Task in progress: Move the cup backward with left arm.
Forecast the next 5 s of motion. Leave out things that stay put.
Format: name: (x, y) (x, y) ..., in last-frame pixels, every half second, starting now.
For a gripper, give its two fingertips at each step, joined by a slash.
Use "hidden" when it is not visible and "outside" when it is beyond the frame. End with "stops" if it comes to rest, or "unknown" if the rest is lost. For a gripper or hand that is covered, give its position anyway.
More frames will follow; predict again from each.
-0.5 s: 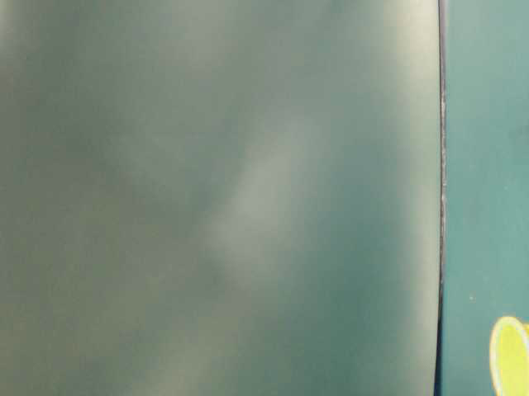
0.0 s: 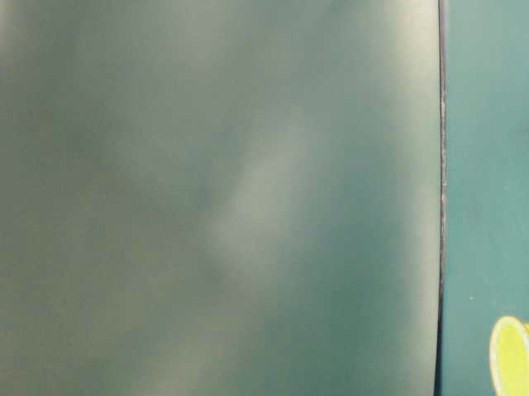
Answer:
yellow-orange cup: (518, 360) (518, 360) (518, 360) (518, 360) (518, 360) (518, 356) (518, 348) (515, 339) (510, 329) (503, 319) (484, 305)
black robot gripper: outside outside outside outside outside outside (527, 361)/(521, 338) (527, 353)/(516, 333) (527, 340)/(508, 325) (527, 322)/(499, 315) (510, 294)/(479, 300)

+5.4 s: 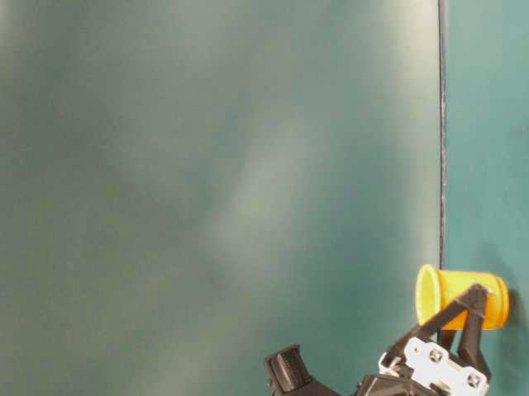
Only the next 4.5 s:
yellow-orange cup: (461, 299) (433, 295) (425, 299) (425, 300) (420, 292) (420, 294) stops
black robot gripper: (480, 285)/(457, 295) (449, 280)/(431, 290) (439, 283)/(425, 293) (436, 283)/(425, 293) (430, 276)/(419, 286) (430, 277)/(420, 287) stops

